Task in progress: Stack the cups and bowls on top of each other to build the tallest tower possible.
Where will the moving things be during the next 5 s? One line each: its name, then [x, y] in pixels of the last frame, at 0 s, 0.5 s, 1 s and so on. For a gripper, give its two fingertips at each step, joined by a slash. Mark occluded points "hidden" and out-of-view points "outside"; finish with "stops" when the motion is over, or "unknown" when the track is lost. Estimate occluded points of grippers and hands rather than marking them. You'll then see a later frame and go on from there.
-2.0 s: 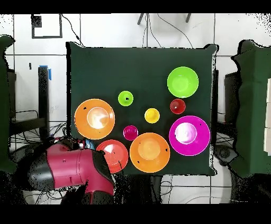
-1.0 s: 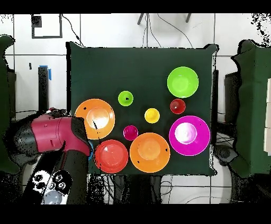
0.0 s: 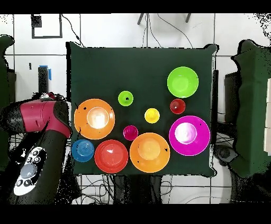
gripper: [62, 98]/[68, 105] [68, 93]/[74, 100] [72, 90]/[77, 97] [70, 92]/[75, 99] [83, 88]/[89, 95] [98, 86]/[106, 89] [94, 87]/[102, 88] [86, 89]/[95, 90] [74, 91]/[82, 94] [64, 93]/[71, 99] [75, 90]/[80, 97]

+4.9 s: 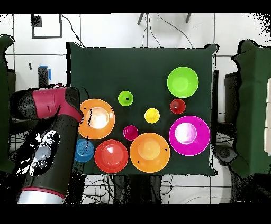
gripper: [72, 90]/[78, 97] [82, 91]/[87, 99] [89, 93]/[93, 100] [87, 95]/[90, 103] [88, 94]/[90, 102] [91, 94]/[93, 101] [94, 92]/[96, 100] [93, 92]/[95, 100] [92, 91]/[94, 99] [96, 91]/[97, 99] [96, 92]/[97, 99]

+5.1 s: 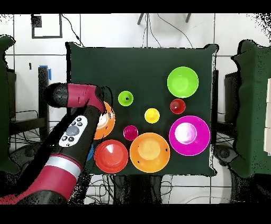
large orange bowl: [94, 119] [97, 116] [97, 114] [95, 110] [92, 107] [88, 104] [85, 99] [84, 97] [80, 96] [75, 96] [69, 96]
gripper: [96, 92]/[97, 100] [98, 96]/[98, 96] [96, 94]/[96, 94] [90, 91]/[90, 91] [86, 89]/[86, 89] [80, 89]/[80, 89] [77, 82]/[77, 82] [76, 77]/[76, 77] [70, 78]/[70, 78] [62, 80]/[62, 80] [53, 81]/[53, 81]

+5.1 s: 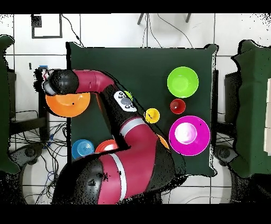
large orange bowl: [68, 96] [60, 93] [64, 92] [64, 90] [59, 88] [53, 88] [53, 85] [49, 88] [45, 93] stops
gripper: [52, 81]/[52, 81] [48, 83]/[48, 83] [51, 86]/[51, 86] [48, 77]/[48, 77] [40, 78]/[40, 78] [37, 79]/[37, 79] [42, 79]/[42, 79] [40, 82]/[40, 82] [36, 86]/[36, 86] [32, 88]/[32, 88] [33, 87]/[33, 87]

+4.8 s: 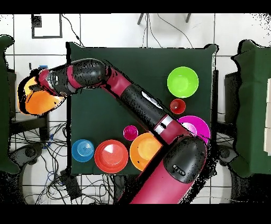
large orange bowl: [41, 94] [47, 92] [52, 96] [54, 99] [55, 101] [55, 102] [56, 102] [57, 102] [55, 102] [57, 102] [59, 103]
gripper: [32, 88]/[32, 88] [39, 86]/[39, 86] [47, 91]/[47, 91] [50, 95]/[50, 95] [51, 97]/[51, 97] [52, 98]/[52, 98] [54, 97]/[54, 97] [56, 96]/[56, 96] [55, 95]/[55, 95] [58, 94]/[58, 94] [60, 96]/[60, 96]

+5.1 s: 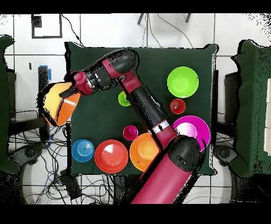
large orange bowl: [60, 104] [62, 101] [62, 101] [61, 100] [61, 97] [64, 95] [68, 94] [71, 94] [73, 95] [73, 94] [74, 90]
gripper: [61, 96]/[61, 96] [64, 93]/[64, 93] [64, 95]/[64, 95] [64, 96]/[64, 96] [64, 94]/[64, 94] [66, 90]/[66, 90] [71, 89]/[71, 89] [75, 89]/[75, 89] [77, 90]/[77, 90] [78, 89]/[78, 89] [78, 86]/[78, 86]

